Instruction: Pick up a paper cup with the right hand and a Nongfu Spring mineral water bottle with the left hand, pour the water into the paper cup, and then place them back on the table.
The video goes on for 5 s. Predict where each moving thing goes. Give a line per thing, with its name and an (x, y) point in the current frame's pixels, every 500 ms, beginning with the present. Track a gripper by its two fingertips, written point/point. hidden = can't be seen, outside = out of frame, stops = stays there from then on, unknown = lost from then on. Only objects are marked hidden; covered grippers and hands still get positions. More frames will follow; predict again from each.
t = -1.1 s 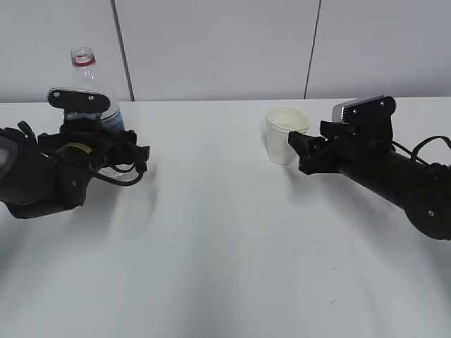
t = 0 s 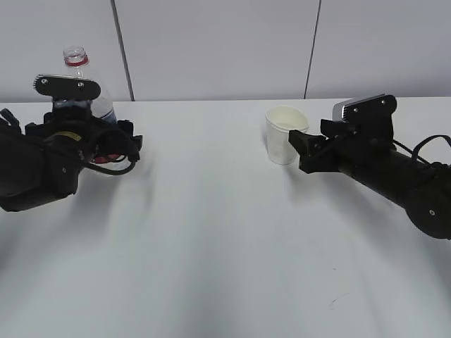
robot's left gripper: (88, 121)/(123, 125) (77, 110)/(115, 114) (61, 80)/(102, 83) (48, 52)/(92, 54) (58, 14)/(99, 14) outside outside outside/(10, 68) outside/(4, 71) outside outside
robot's right gripper: (293, 137)/(319, 128) (295, 132)/(321, 123) (306, 114)/(334, 104) (323, 75)/(355, 64) (342, 30)/(377, 18) outside outside (399, 50)/(442, 48) (397, 64)/(441, 63) (420, 112)/outside outside

